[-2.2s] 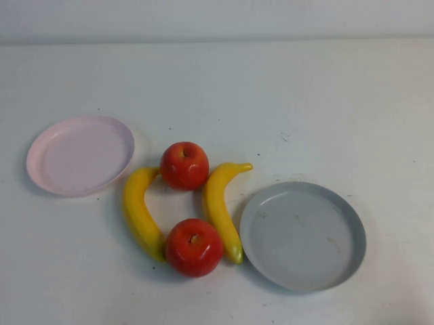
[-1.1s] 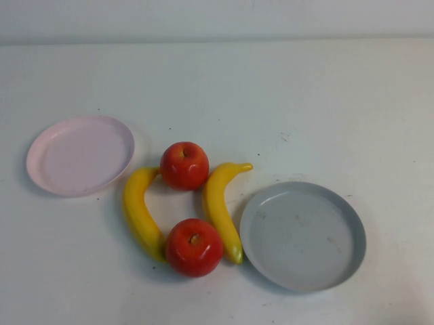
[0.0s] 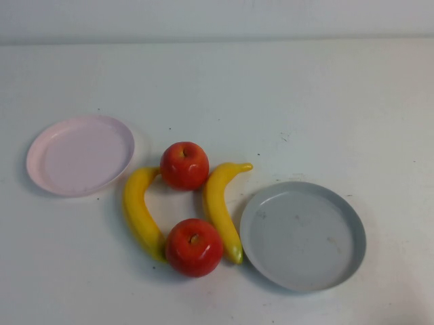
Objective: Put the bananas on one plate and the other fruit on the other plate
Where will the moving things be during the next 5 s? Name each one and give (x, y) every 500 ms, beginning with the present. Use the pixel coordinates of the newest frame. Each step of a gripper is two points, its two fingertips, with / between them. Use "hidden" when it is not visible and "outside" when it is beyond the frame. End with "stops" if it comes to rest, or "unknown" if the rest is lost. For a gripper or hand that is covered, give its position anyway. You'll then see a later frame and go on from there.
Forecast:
robot's left gripper: outside (52, 222)/(52, 222) (120, 180)/(120, 180) (138, 189)/(139, 189) (171, 225)/(171, 225) (177, 228)/(216, 263) (177, 234)/(218, 266) (182, 230)/(222, 261) (186, 227)/(225, 258) (175, 224)/(214, 250) (180, 230)/(214, 252)

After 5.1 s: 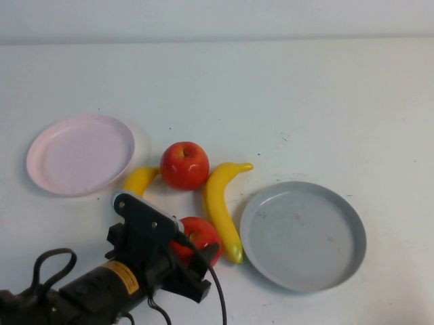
red apple: (193, 244) (121, 192) (62, 151) (56, 156) (53, 159) stops
robot's left gripper: (180, 231)/(214, 252) (169, 199)/(205, 224) (26, 139)/(67, 139) (41, 139)/(78, 142) (24, 105)/(70, 109) (166, 118)/(199, 149) (160, 147)/(201, 152) (203, 123)/(234, 135) (197, 153)/(221, 176) (179, 148)/(204, 170) (184, 137)/(209, 158)

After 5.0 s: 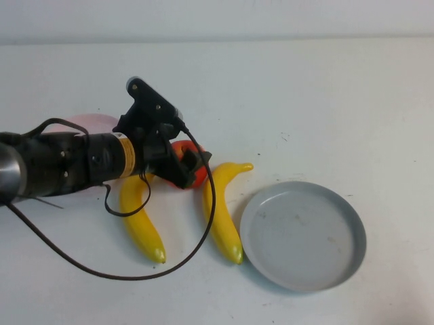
red apple: (184, 165) (185, 162) (185, 161) (185, 161) (188, 160) (184, 153) (181, 148) (179, 147) (169, 126) (131, 119) (94, 127)
robot's left gripper: (184, 137)/(209, 158) (184, 142)/(208, 160) (191, 146)/(205, 159) (187, 140)/(196, 148) (181, 116)/(186, 119) (179, 125)/(207, 153) (179, 126)/(205, 153) (179, 128)/(201, 153) (169, 101)/(194, 126) (85, 96)/(119, 103) (78, 103)/(117, 110)

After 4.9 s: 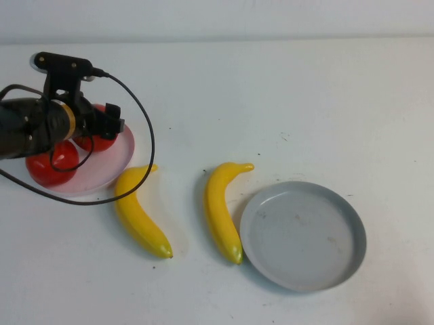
red apple: (95, 128) (88, 125) (80, 123) (73, 120) stops
robot's left gripper: (82, 108)/(120, 115) (58, 54)/(106, 63) (8, 115)/(12, 115) (33, 188)/(33, 188) outside outside outside outside stops

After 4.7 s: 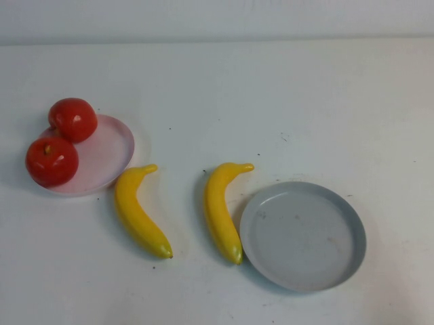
yellow banana: (222, 210) (222, 210) (222, 210) (222, 210) (222, 210) (220, 209) (252, 212) (306, 218) (325, 238) (321, 237) (320, 237)
robot's right gripper: outside outside outside (301, 215)/(301, 215) (203, 216)/(230, 208) (196, 210)/(218, 204) (187, 204)/(207, 200) (277, 206)/(300, 204) (300, 233)/(327, 232) (237, 190)/(266, 181) (124, 207)/(148, 191)

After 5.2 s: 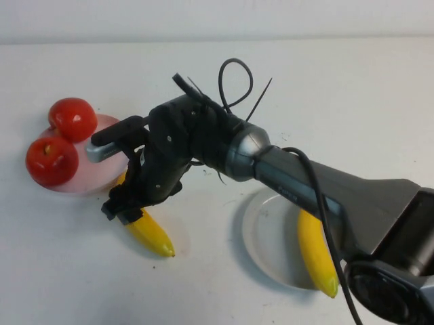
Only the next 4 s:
yellow banana: (140, 211) (155, 207) (247, 190) (276, 233) (278, 232) stops
robot's right gripper: (122, 215)/(147, 200) (140, 220)/(158, 210) (239, 205)/(261, 202) (254, 229)/(283, 231) (267, 215)/(285, 216) (328, 236)/(329, 235) (328, 241)/(328, 241) (411, 227)/(411, 227) outside

